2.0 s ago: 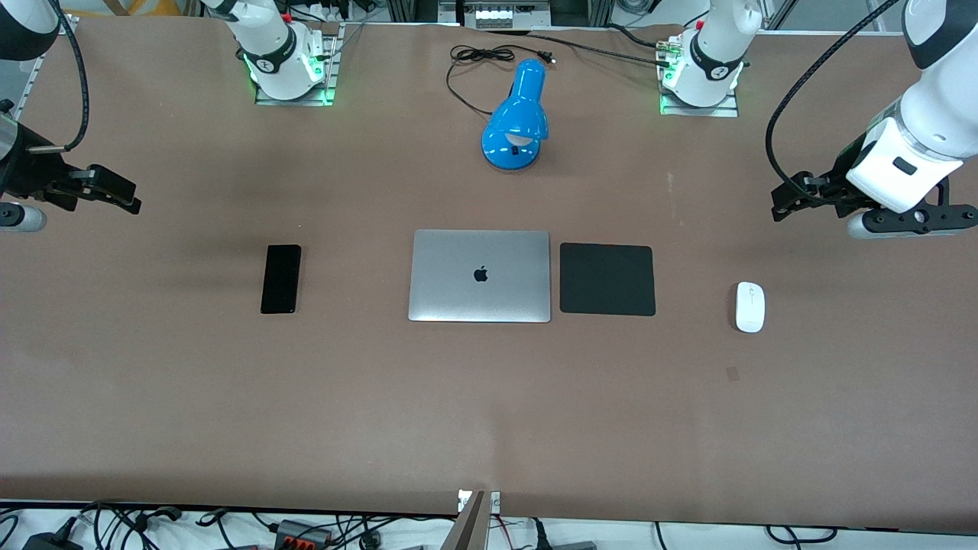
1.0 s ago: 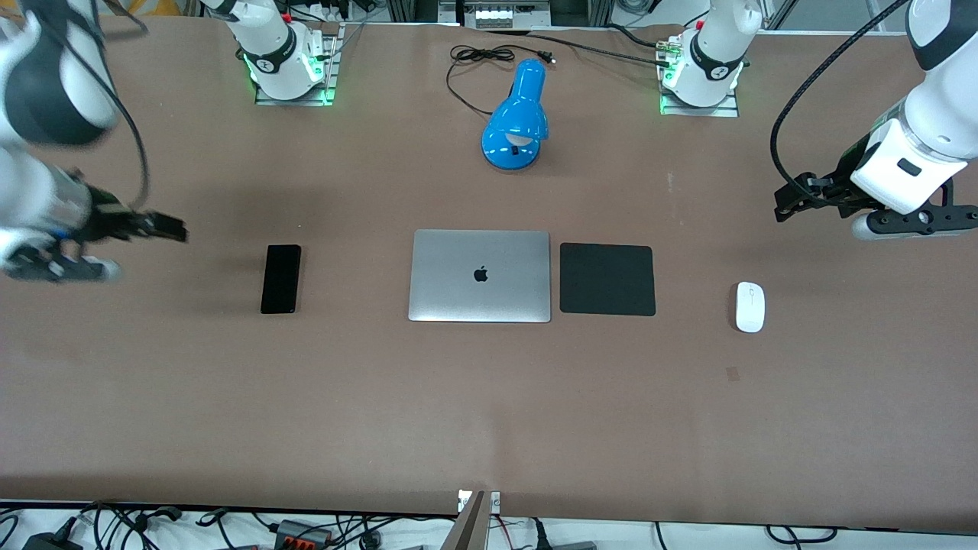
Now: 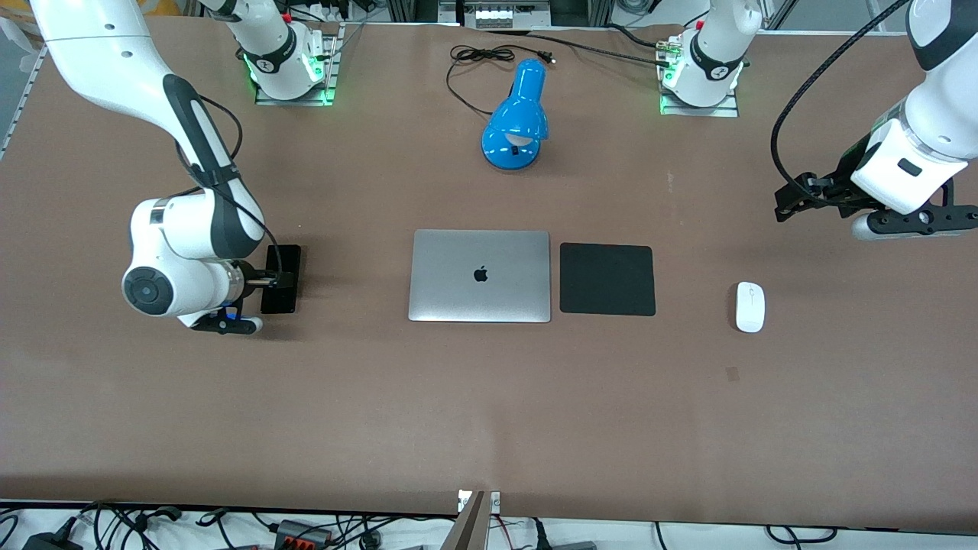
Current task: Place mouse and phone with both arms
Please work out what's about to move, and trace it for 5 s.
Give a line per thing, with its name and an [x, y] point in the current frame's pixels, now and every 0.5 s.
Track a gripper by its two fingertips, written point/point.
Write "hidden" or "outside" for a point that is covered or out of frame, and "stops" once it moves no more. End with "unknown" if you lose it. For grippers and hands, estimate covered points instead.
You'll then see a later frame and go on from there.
black phone: [281, 278] [281, 278] [281, 278] [281, 278] [281, 278] [290, 279] [331, 281] [360, 281] stops
robot's left gripper: [779, 217]/[837, 213] [780, 217]/[837, 213] [780, 217]/[837, 213] [780, 217]/[837, 213] [780, 217]/[837, 213] [780, 217]/[838, 213] [780, 217]/[838, 213] [779, 218]/[836, 215] [770, 220]/[827, 217] [769, 233]/[822, 228] [764, 260]/[810, 257]
robot's right gripper: [247, 273]/[287, 277] [256, 272]/[294, 275] [260, 270]/[297, 273] [262, 270]/[299, 273] [266, 270]/[300, 273] [274, 270]/[304, 272] [316, 275]/[348, 274] [349, 273]/[380, 274] [352, 274]/[382, 276] [337, 291]/[375, 294] [250, 264]/[292, 272]

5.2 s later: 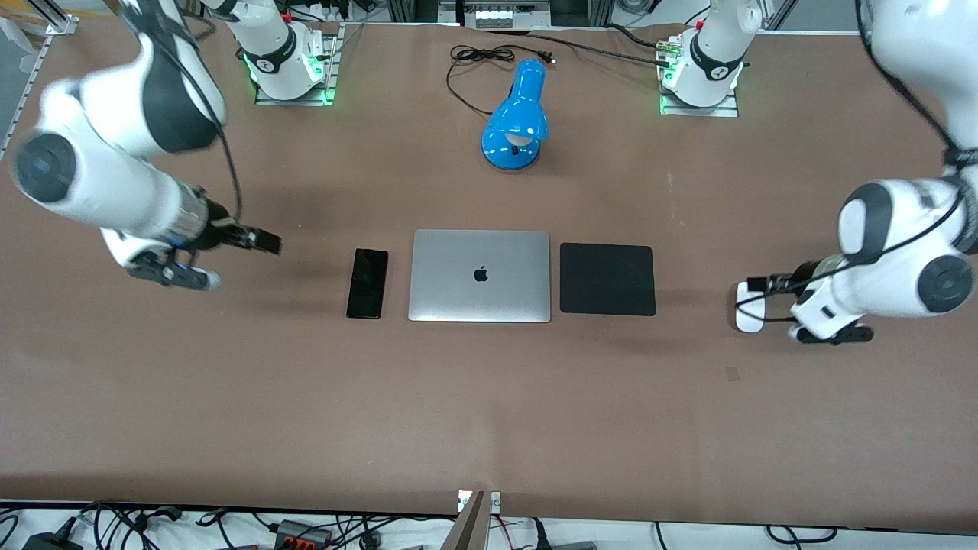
white mouse: [749, 307] [749, 307] [747, 306] [745, 306] [707, 290] hidden hidden hidden [614, 278] stops
robot's left gripper: [749, 284]/[792, 283] [731, 313]/[771, 317] [724, 311]/[763, 316] [729, 313]/[755, 316] [709, 295]/[735, 299] [616, 276]/[643, 276] [599, 284]/[625, 282] [600, 291]/[641, 289] [646, 284]/[695, 281] [694, 277]/[749, 283] [743, 269]/[793, 269]
robot's right gripper: [227, 236]/[272, 245] [173, 181]/[220, 193] [133, 175]/[180, 182] [112, 162]/[160, 170] [87, 175]/[137, 187] [71, 185]/[129, 195] [70, 188]/[128, 198] [91, 200]/[142, 207] [76, 197]/[131, 206] stops

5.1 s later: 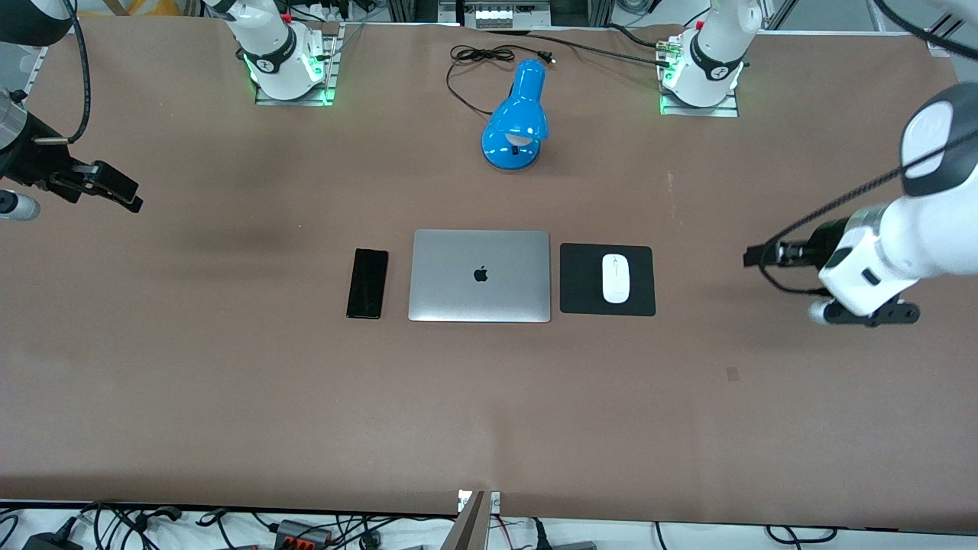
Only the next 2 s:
robot's left gripper: [747, 260]/[799, 260] [782, 219]/[841, 222] [795, 205]/[855, 210] [792, 194]/[853, 201] [788, 190]/[848, 197]

